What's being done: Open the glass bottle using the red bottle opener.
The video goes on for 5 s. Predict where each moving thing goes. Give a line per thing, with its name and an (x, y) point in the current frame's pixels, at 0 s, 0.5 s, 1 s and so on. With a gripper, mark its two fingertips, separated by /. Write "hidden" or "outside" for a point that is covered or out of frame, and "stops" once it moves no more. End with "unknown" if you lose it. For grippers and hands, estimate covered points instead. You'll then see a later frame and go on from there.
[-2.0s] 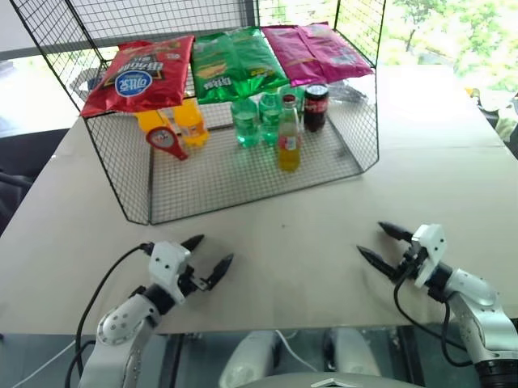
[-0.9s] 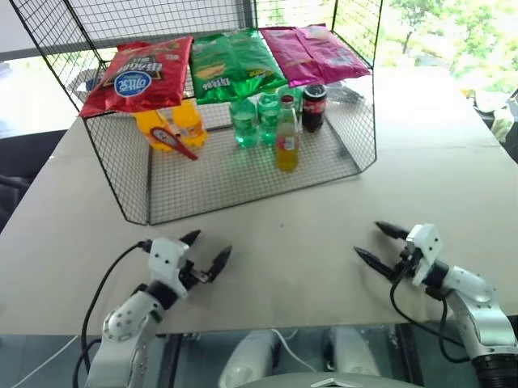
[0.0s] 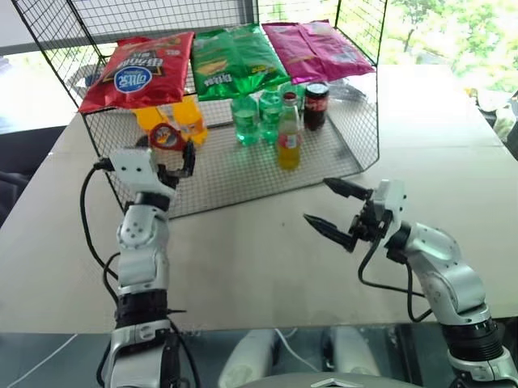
red bottle opener: (168, 138) (168, 133) (168, 133) (172, 136) (201, 153) (236, 168) (270, 183) (274, 186) (291, 180) (319, 167) (347, 155)
left gripper: (146, 136)/(190, 140) (160, 133)/(169, 133) (161, 134)/(168, 134) (164, 140)/(169, 139) (193, 156)/(197, 155) (227, 169)/(231, 169) (261, 183)/(265, 183) (266, 184)/(270, 185) (266, 176)/(276, 178) (265, 159)/(285, 164) (265, 142)/(294, 149)
right gripper: (323, 179)/(303, 214) (321, 182)/(301, 218) (319, 184)/(299, 221) (317, 183)/(297, 221) (308, 190)/(289, 224) (298, 201)/(280, 230) (288, 211)/(270, 235) (282, 215)/(273, 224) (296, 208)/(289, 214) (322, 192)/(315, 196) (348, 176)/(341, 179)

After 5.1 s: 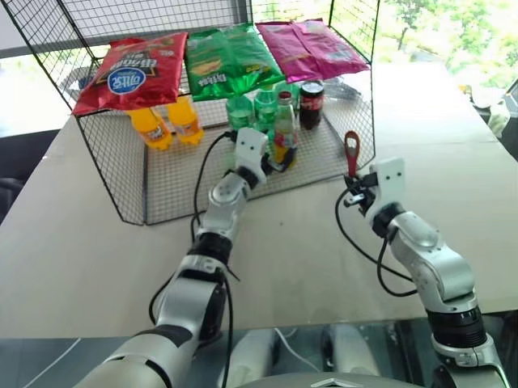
red bottle opener: (352, 152) (341, 157) (350, 142) (366, 127) (378, 120) (373, 118) (371, 118) (360, 123) (317, 143) (280, 173) (270, 178)
glass bottle of orange soda: (285, 135) (287, 134) (290, 134) (281, 151) (262, 185) (259, 203) (261, 205) stops
metal bottle cap: (285, 95) (285, 95) (288, 95) (278, 113) (256, 149) (251, 169) (257, 174) (256, 176) (259, 179) stops
left gripper: (265, 139)/(295, 146) (275, 131)/(308, 138) (279, 127)/(312, 132) (273, 143)/(304, 153) (260, 172)/(291, 191) (259, 180)/(290, 201) (264, 162)/(292, 191) (265, 171)/(291, 198) (262, 178)/(287, 195) stops
right gripper: (354, 173)/(346, 175) (344, 179)/(337, 180) (354, 164)/(346, 166) (371, 149)/(362, 151) (381, 142)/(372, 144) (377, 141)/(367, 143) (376, 141)/(366, 143) (365, 142)/(356, 145) (329, 152)/(323, 158) (299, 168)/(296, 176) (288, 174)/(285, 182)

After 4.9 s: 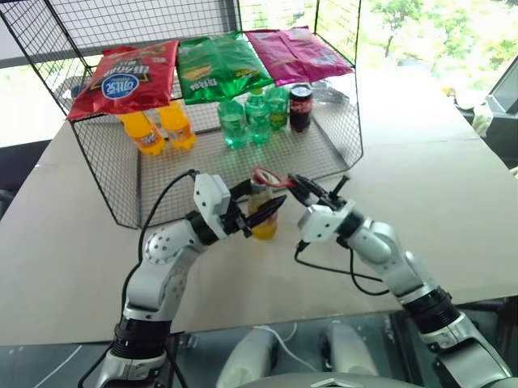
red bottle opener: (271, 179) (266, 178) (271, 170) (284, 147) (266, 177) (267, 164) (272, 125) (293, 135) (303, 142) (308, 187) (291, 217)
metal bottle cap: (260, 179) (257, 176) (259, 175) (259, 175) (257, 175) (255, 175) hidden hidden hidden (166, 317) (166, 317)
left gripper: (261, 178)/(287, 196) (259, 177)/(285, 194) (261, 175)/(286, 192) (261, 175)/(286, 192) (259, 176)/(285, 193) (257, 177)/(283, 193) (259, 176)/(285, 194) (257, 177)/(284, 200) (257, 183)/(285, 206) (245, 206)/(270, 234) (203, 218)/(228, 244)
right gripper: (289, 174)/(287, 182) (282, 175)/(281, 183) (291, 150)/(291, 159) (304, 129)/(304, 140) (283, 175)/(281, 183) (287, 147)/(288, 158) (295, 104)/(295, 118) (311, 128)/(310, 139) (320, 146)/(316, 154) (319, 200)/(312, 206) (362, 202)/(336, 226)

